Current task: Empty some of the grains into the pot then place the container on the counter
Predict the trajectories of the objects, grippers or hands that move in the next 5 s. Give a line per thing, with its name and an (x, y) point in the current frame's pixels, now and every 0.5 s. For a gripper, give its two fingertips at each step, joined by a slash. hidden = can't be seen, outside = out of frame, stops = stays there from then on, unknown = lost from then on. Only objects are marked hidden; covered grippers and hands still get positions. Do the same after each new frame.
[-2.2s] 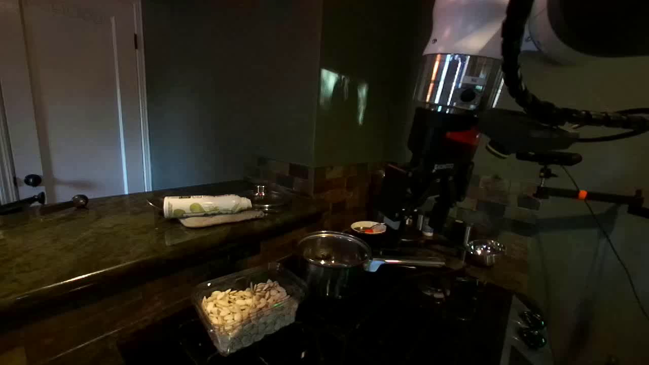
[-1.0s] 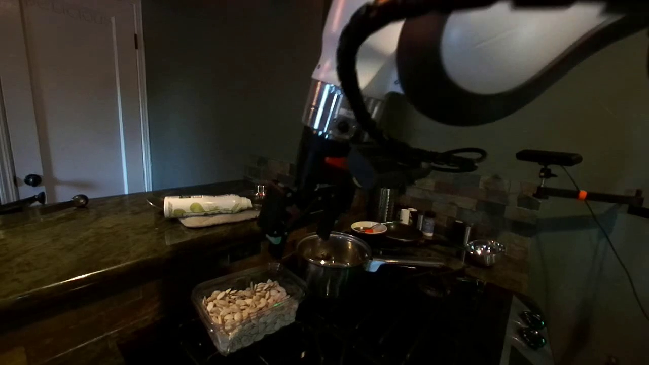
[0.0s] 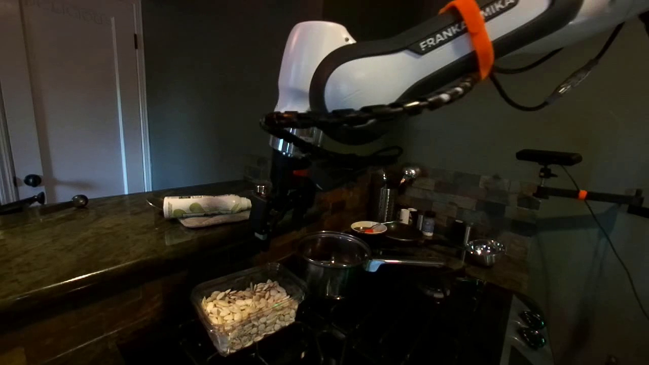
clear plastic container of grains: (249, 307) (249, 307) (249, 307) (249, 307) (249, 307) (249, 307) (249, 307) (249, 308) (243, 304) (237, 298) (235, 303)
gripper: (294, 230)/(265, 248) (267, 238)/(242, 256) (269, 239)/(247, 254) (283, 258)/(268, 272) (289, 264)/(278, 278) (280, 272)/(271, 285) (276, 281)/(269, 292) (274, 288)/(271, 293) (274, 288)/(271, 292) (271, 271)/(268, 274) (276, 267)/(273, 269)

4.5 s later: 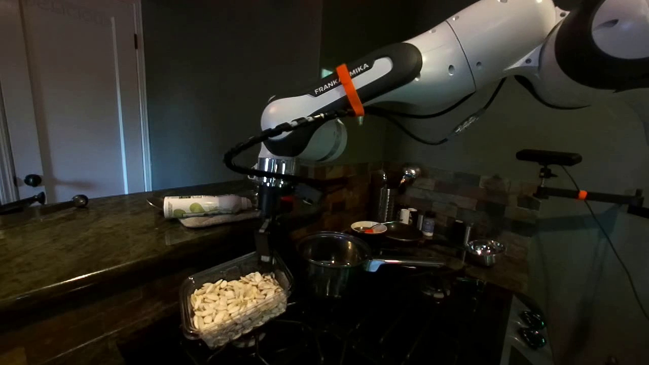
clear plastic container of grains: (236, 298) (235, 303) (233, 307) (233, 306) (234, 292) (234, 278) (244, 257) (262, 231) (280, 205) (312, 201) (328, 202)
gripper: (271, 269)/(268, 272) (276, 267)/(273, 270) (273, 282)/(266, 288) (266, 290)/(264, 292) (269, 292)/(268, 292) (281, 267)/(280, 268) (284, 258)/(283, 258) (301, 225)/(301, 224) (315, 203)/(315, 203) (338, 197)/(339, 197) (361, 194)/(361, 194)

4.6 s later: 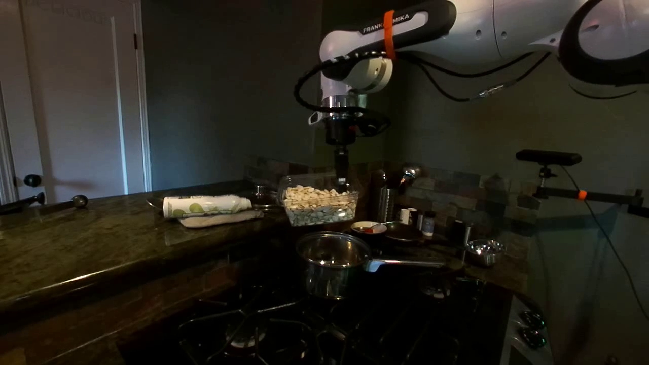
clear plastic container of grains: (319, 201) (330, 203) (341, 205) (350, 207) (353, 210) (352, 214) (349, 219) (347, 222) (342, 222) (337, 222) (337, 216)
gripper: (344, 195)/(344, 195) (363, 194)/(364, 195) (368, 198)/(368, 198) (368, 194)/(368, 194) (370, 195)/(370, 195) (370, 197)/(370, 198) (368, 200)/(368, 201) (361, 206)/(362, 207) (354, 209)/(355, 210) (352, 206)/(352, 207) (352, 191)/(353, 192)

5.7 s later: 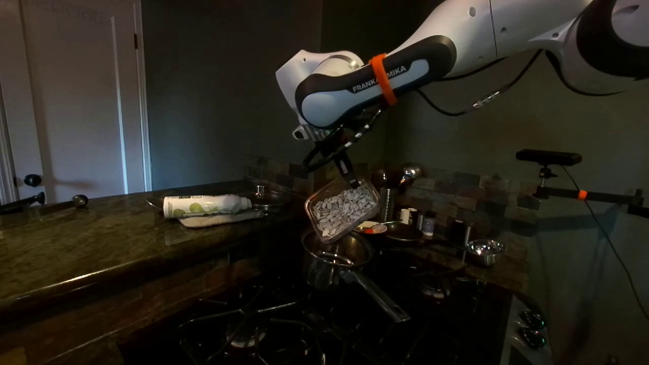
clear plastic container of grains: (343, 209) (351, 201) (360, 194) (362, 194) (359, 195) (358, 199) (357, 205) (355, 211) (351, 207) (328, 202) (308, 207)
gripper: (357, 185)/(357, 186) (363, 177)/(364, 178) (371, 169)/(372, 170) (374, 168)/(374, 169) (373, 169)/(374, 170) (373, 171)/(373, 172) (374, 190)/(374, 190) (375, 196)/(375, 197) (370, 198)/(371, 198) (349, 194)/(350, 194) (326, 203)/(326, 203)

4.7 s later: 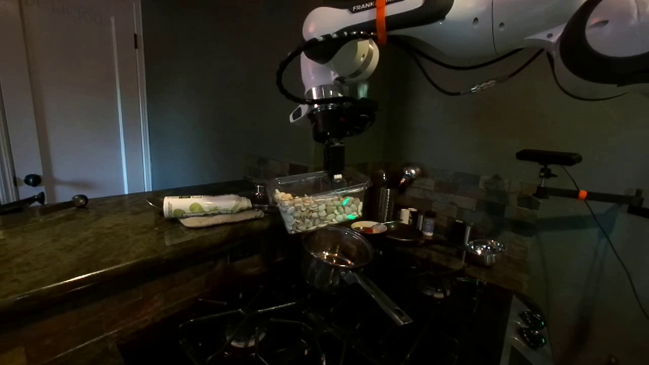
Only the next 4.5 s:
clear plastic container of grains: (317, 201) (303, 210) (249, 210) (163, 201) (120, 208) (114, 231) (114, 235) (119, 231) (120, 226) (120, 225)
gripper: (340, 196)/(340, 195) (325, 204)/(325, 204) (301, 206)/(301, 206) (222, 201)/(221, 201) (177, 223)/(175, 223) (173, 244)/(170, 244) (172, 231)/(170, 231) (170, 237)/(168, 236) (165, 234)/(160, 233) (178, 211)/(146, 203)

